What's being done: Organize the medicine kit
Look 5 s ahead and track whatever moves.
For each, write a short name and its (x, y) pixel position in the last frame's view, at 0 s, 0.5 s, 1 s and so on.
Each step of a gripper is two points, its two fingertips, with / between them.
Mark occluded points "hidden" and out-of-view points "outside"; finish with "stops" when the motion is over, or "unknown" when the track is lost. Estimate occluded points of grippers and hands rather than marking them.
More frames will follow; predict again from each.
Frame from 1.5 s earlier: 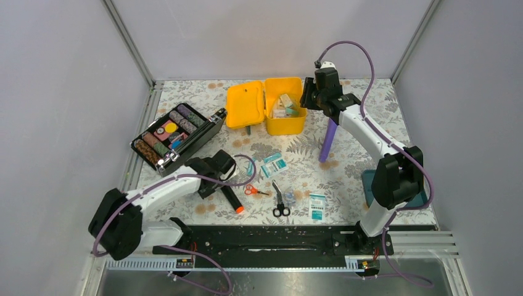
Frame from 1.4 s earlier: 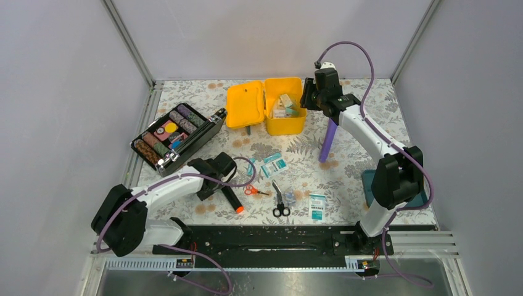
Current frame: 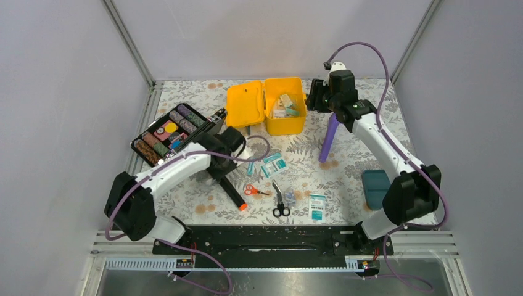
small clear plastic bag: (244, 157) hidden hidden (254, 142) (261, 131) (277, 107) (277, 98) (275, 100) stops
robot's left gripper: (215, 177)/(215, 177) (245, 153)/(245, 154) (256, 143)/(256, 143) (256, 142)/(256, 143) (258, 135)/(258, 144) (247, 139)/(251, 150) (239, 144)/(243, 155) (234, 149)/(238, 160) stops
robot's right gripper: (307, 102)/(318, 102) (296, 113)/(304, 108) (277, 132)/(274, 116) (269, 139)/(265, 126) (266, 130)/(266, 130) (287, 96)/(287, 96) (280, 95)/(280, 95) (274, 91)/(274, 91) (275, 96)/(275, 96) (273, 96)/(273, 96) (276, 110)/(279, 100)

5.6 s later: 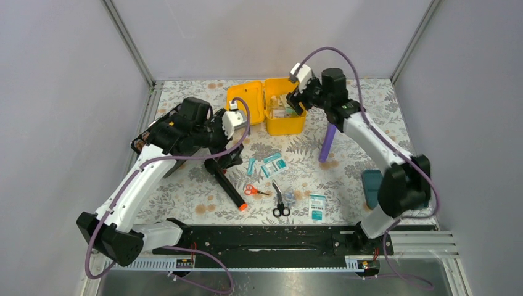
small clear bluish packet: (290, 197) (290, 197) (290, 197) (290, 197) (290, 197) (292, 178) (294, 153) hidden hidden (288, 107) hidden
robot's left gripper: (232, 139)/(243, 161) (240, 134)/(252, 152) (241, 139)/(256, 153) (233, 143)/(251, 154) (235, 139)/(252, 151) (234, 136)/(250, 149) (235, 128)/(250, 142) (237, 116)/(252, 131) (233, 117)/(249, 133) stops
robot's right gripper: (287, 102)/(299, 87) (344, 144)/(367, 143) (328, 168)/(341, 166) (303, 186)/(313, 182) (292, 203)/(299, 198) (295, 202)/(295, 202) (297, 169)/(297, 169) (293, 94)/(293, 94) (291, 89)/(291, 89) (295, 113)/(295, 113) (279, 116)/(279, 116)

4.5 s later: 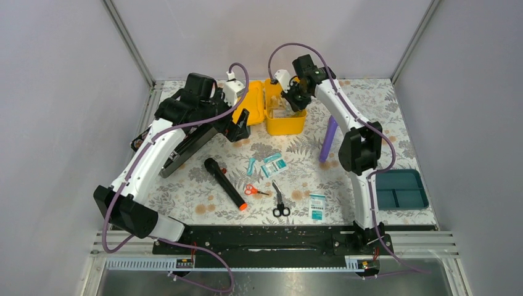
yellow medicine box with hinged lid: (267, 106) (267, 107) (267, 107) (267, 107) (268, 108) (270, 112) (272, 115) (274, 118) stops
teal divided tray: (395, 190) (395, 190) (395, 190) (395, 190) (395, 190) (395, 190) (395, 190) (395, 190) (395, 190) (394, 190) (387, 172)
small clear plastic bag: (276, 103) (276, 103) (276, 103) hidden hidden hidden hidden (284, 115) stops
small clear bluish packet: (288, 107) hidden hidden hidden hidden hidden hidden (287, 125) stops
robot's left gripper: (233, 120)/(248, 135) (233, 121)/(249, 135) (233, 120)/(249, 134) (236, 119)/(251, 134) (234, 119)/(249, 134) (235, 120)/(250, 135) (238, 120)/(252, 134) (242, 117)/(257, 131) (246, 118)/(262, 129) stops
robot's right gripper: (294, 110)/(294, 110) (277, 118)/(278, 116) (282, 115)/(288, 108) (283, 120)/(284, 110) (285, 122)/(285, 120) (291, 129)/(291, 129) (295, 135)/(295, 135) (309, 133)/(318, 118) (370, 187)/(386, 197) (380, 188)/(388, 197) (382, 189)/(382, 189)

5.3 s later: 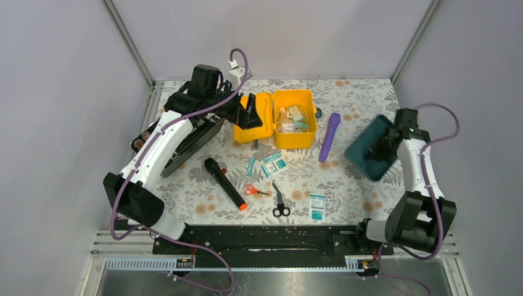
teal divided tray: (377, 148) (341, 124) (305, 101) (297, 104) (296, 108) (297, 111) stops
robot's left gripper: (247, 113)/(262, 123) (243, 112)/(259, 124) (232, 112)/(249, 125) (231, 111)/(248, 124) (229, 111)/(247, 124) stops
robot's right gripper: (368, 156)/(368, 156) (318, 111)/(318, 111) (303, 110)/(303, 110) (296, 114)/(296, 114) (296, 119)/(296, 119) (296, 121)/(299, 121) (294, 116)/(300, 116) (297, 119)/(298, 119) (299, 119)/(299, 119) (299, 119)/(299, 119) (296, 116)/(302, 116)

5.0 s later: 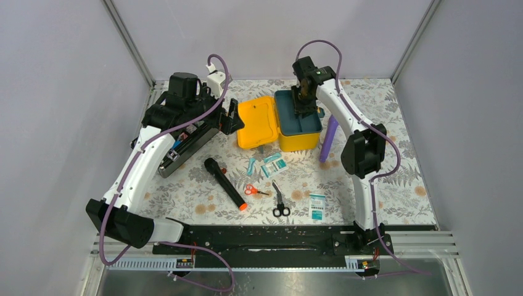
narrow teal sachet: (251, 166) (251, 166) (251, 166) (251, 166) (251, 166) hidden hidden hidden hidden (250, 168) (262, 156)
robot's left gripper: (226, 112)/(244, 124) (225, 113)/(243, 125) (224, 112)/(243, 125) (227, 111)/(245, 125) (253, 125)/(263, 148) (255, 143)/(263, 163) (255, 155)/(262, 173) (246, 159)/(255, 171) (247, 165)/(255, 172) (252, 168)/(252, 168) (258, 159)/(259, 159)
robot's right gripper: (297, 117)/(302, 117) (284, 99)/(288, 99) (283, 110)/(285, 109) (285, 90)/(295, 88) (317, 103)/(339, 100) (312, 166)/(324, 156) (311, 169)/(323, 159) (310, 168)/(321, 158) (310, 168)/(321, 158) (310, 168)/(322, 158) (311, 161)/(324, 151)

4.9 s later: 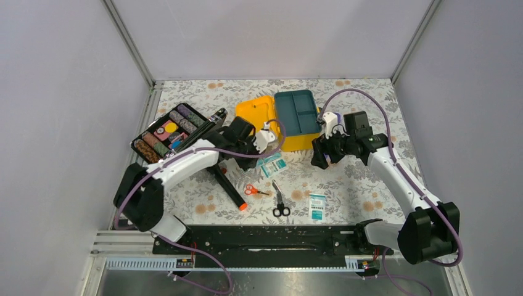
narrow teal sachet: (257, 164) (287, 118) (302, 105) stops
robot's left gripper: (255, 166)/(255, 166) (287, 118)/(288, 118) (303, 103)/(304, 103) (300, 92)/(303, 92) (282, 93)/(293, 96) (258, 151)/(264, 161) (271, 143)/(277, 153) (269, 151)/(272, 159) (269, 151)/(271, 156) (272, 154)/(273, 157) (269, 161)/(269, 161)
robot's right gripper: (311, 163)/(324, 153) (319, 139)/(337, 134) (326, 133)/(347, 133) (326, 140)/(346, 140) (326, 137)/(346, 137) (322, 136)/(340, 137) (321, 142)/(340, 143) (322, 145)/(340, 145) stops

